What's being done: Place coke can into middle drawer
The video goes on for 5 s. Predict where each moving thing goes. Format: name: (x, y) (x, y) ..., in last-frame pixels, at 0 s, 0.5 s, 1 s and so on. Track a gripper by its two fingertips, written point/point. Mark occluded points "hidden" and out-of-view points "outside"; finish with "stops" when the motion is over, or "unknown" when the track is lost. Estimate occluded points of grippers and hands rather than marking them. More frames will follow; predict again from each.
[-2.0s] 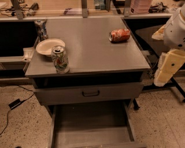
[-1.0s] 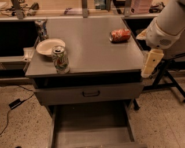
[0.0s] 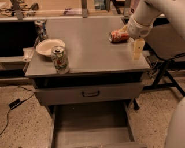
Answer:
robot gripper: (119, 31)/(136, 59) (119, 26)/(134, 53) (120, 18)/(132, 47) (119, 21)/(127, 44) (119, 25)/(122, 40) (117, 25)/(121, 40) (116, 26)/(119, 41) (115, 27)/(119, 41) (115, 26)/(120, 40) (116, 25)/(120, 39) (115, 28)/(120, 43)

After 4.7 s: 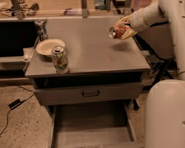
red coke can: (120, 32) (118, 38) (115, 45) (114, 50) (115, 55) (116, 63) (113, 82) (111, 97) (109, 100) (104, 111) (101, 118)
robot gripper: (116, 25)/(121, 39) (114, 30)/(120, 45) (111, 36)/(119, 51) (109, 42)/(119, 56) (109, 47)/(121, 61) (110, 54)/(123, 69) (109, 72)/(118, 90) (108, 86)/(113, 105) (107, 90)/(112, 108) (103, 102)/(104, 118) (100, 110)/(101, 124)

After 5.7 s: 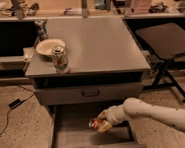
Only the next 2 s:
red coke can: (99, 125) (98, 127) (98, 129) (99, 130) (99, 127)
robot gripper: (98, 117)/(99, 131) (96, 120)/(98, 133) (96, 122)/(97, 135) (98, 123)/(98, 136) (99, 120)/(98, 133)

